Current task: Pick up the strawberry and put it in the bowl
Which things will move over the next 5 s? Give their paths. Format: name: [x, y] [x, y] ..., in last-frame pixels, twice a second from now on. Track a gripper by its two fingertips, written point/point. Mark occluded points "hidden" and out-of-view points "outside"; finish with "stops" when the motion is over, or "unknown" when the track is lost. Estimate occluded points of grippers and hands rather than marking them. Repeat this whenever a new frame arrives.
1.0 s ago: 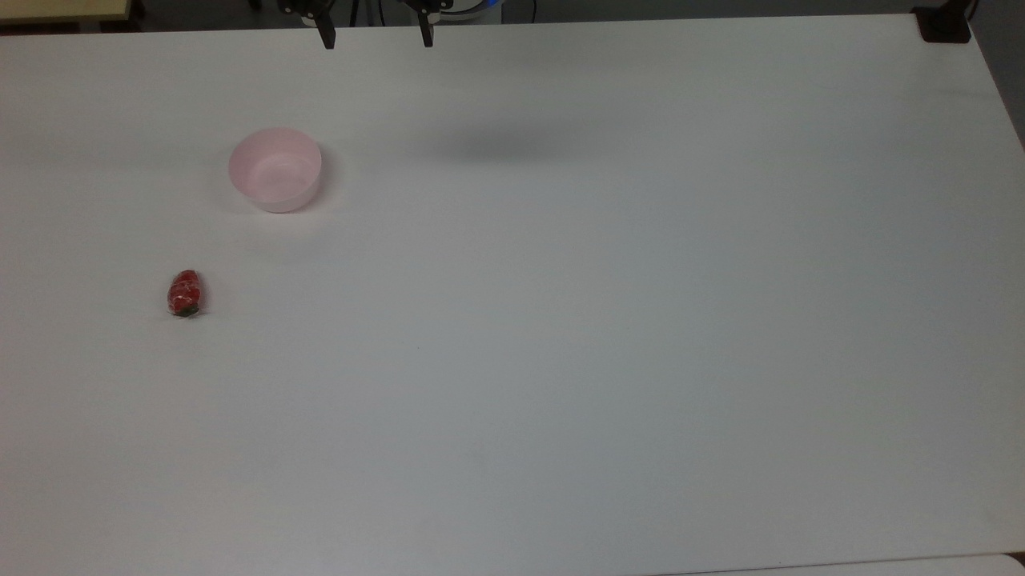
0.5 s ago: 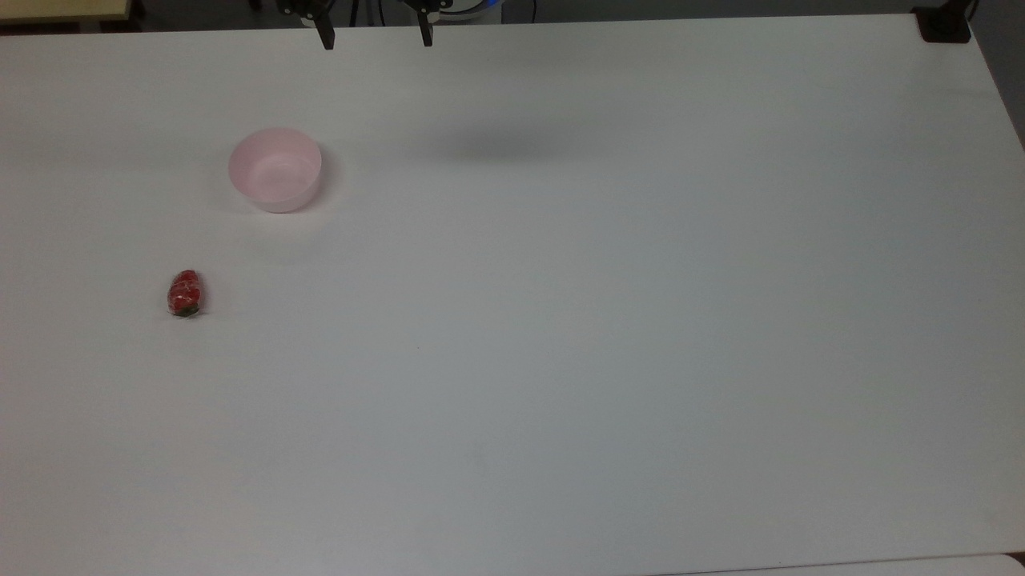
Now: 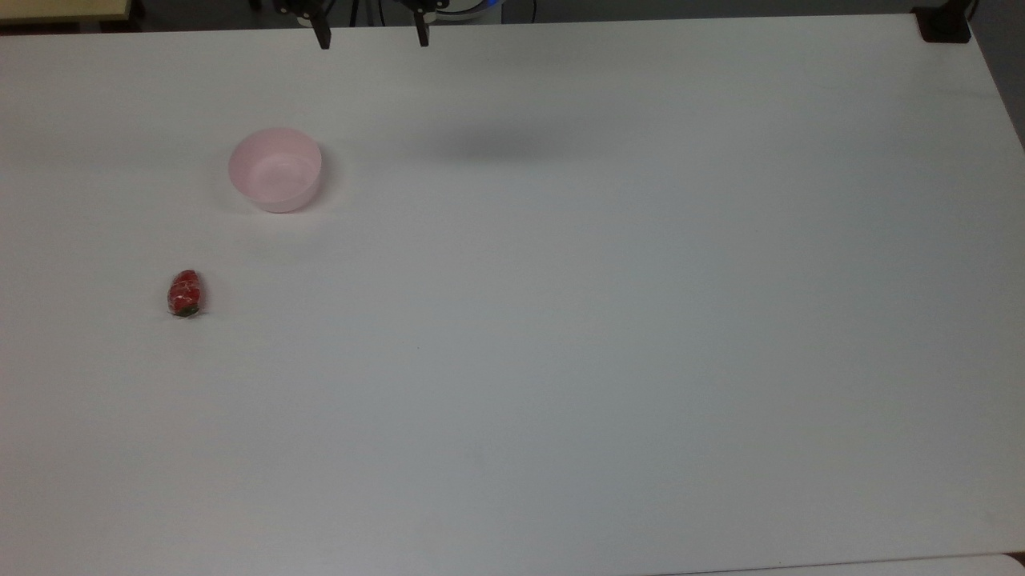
red strawberry: [186, 293] [186, 293] [186, 293] [186, 293] [187, 294] [189, 297] [195, 267] [234, 150] [263, 164] [272, 166] [272, 165]
gripper: [327, 43]/[416, 41] [199, 43]/[290, 48] [131, 187]/[211, 195] [156, 265]/[230, 270] [164, 293]/[220, 302] [177, 302]/[207, 307] [177, 291]/[207, 294] [222, 150]/[252, 145] [251, 175]/[286, 169] [227, 121]/[302, 119] outside/[376, 2]

